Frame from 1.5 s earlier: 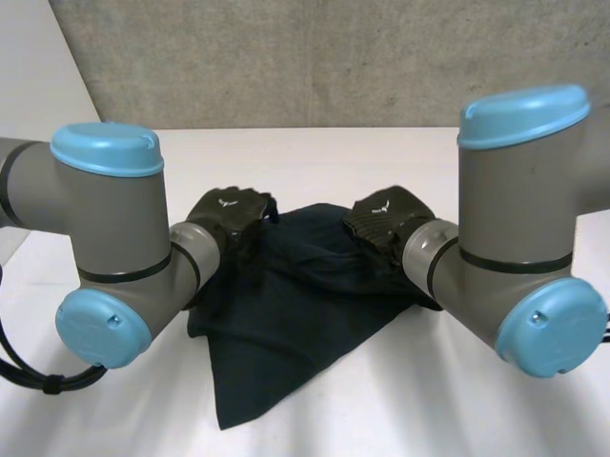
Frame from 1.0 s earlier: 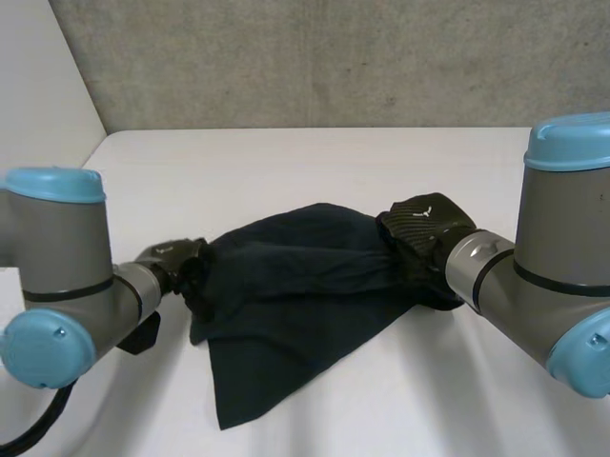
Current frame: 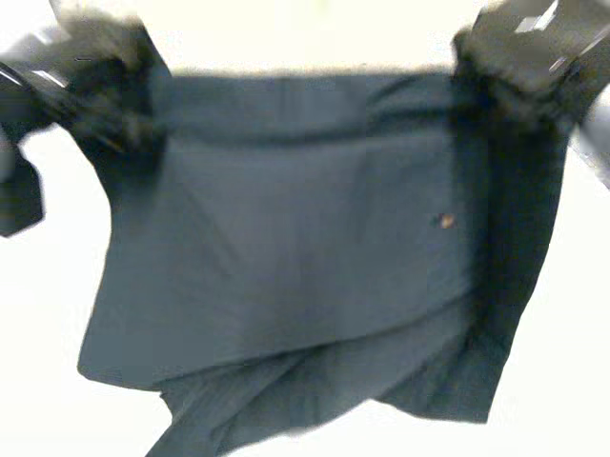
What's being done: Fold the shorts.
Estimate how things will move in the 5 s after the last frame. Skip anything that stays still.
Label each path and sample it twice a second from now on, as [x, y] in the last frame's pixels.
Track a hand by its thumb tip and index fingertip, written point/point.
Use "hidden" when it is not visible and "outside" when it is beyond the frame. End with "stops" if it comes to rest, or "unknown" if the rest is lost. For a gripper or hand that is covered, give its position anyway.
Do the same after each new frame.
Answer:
black shorts: [313, 246] [312, 253] [311, 260] [310, 265] [307, 269] stops
left black robot hand: [145, 148]/[166, 103] [173, 211]/[192, 169] [201, 274]/[218, 235] [216, 321]/[234, 281] [213, 341]/[236, 296] [210, 362]/[238, 312] [214, 370]/[239, 323] [218, 379]/[239, 334] stops
right black robot hand: [491, 124]/[462, 81] [459, 191]/[434, 154] [427, 259]/[405, 227] [411, 299]/[391, 271] [417, 297]/[400, 269] [424, 295]/[408, 267] stops

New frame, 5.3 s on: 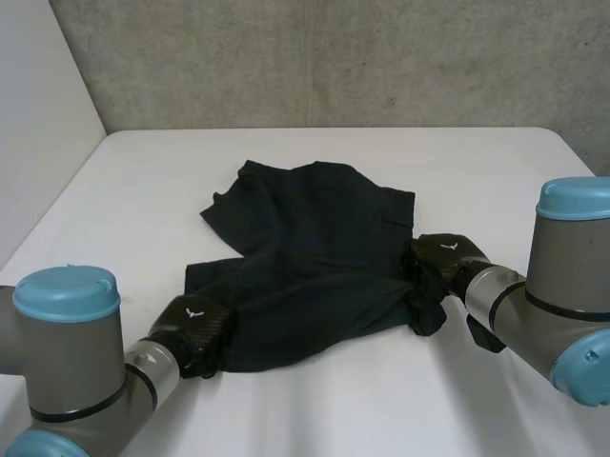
black shorts: [308, 271] [321, 298] [331, 320] [330, 322] [331, 308] [314, 283] [319, 272] [330, 264] [341, 257] [353, 258] [361, 261]
left black robot hand: [213, 370]/[234, 333] [195, 389]/[218, 346] [183, 402]/[208, 354] [193, 391]/[224, 337] [190, 350]/[213, 306] [141, 303]/[168, 267] [156, 291]/[183, 253] [190, 288]/[214, 246] [225, 284]/[246, 239] [220, 274]/[239, 206] [212, 261]/[232, 177]
right black robot hand: [424, 299]/[406, 270] [456, 349]/[431, 319] [479, 384]/[450, 352] [469, 362]/[440, 328] [473, 351]/[445, 318] [499, 295]/[467, 257] [495, 280]/[466, 245] [483, 279]/[460, 247] [471, 278]/[453, 249] [489, 278]/[476, 248] [475, 248]/[459, 208]

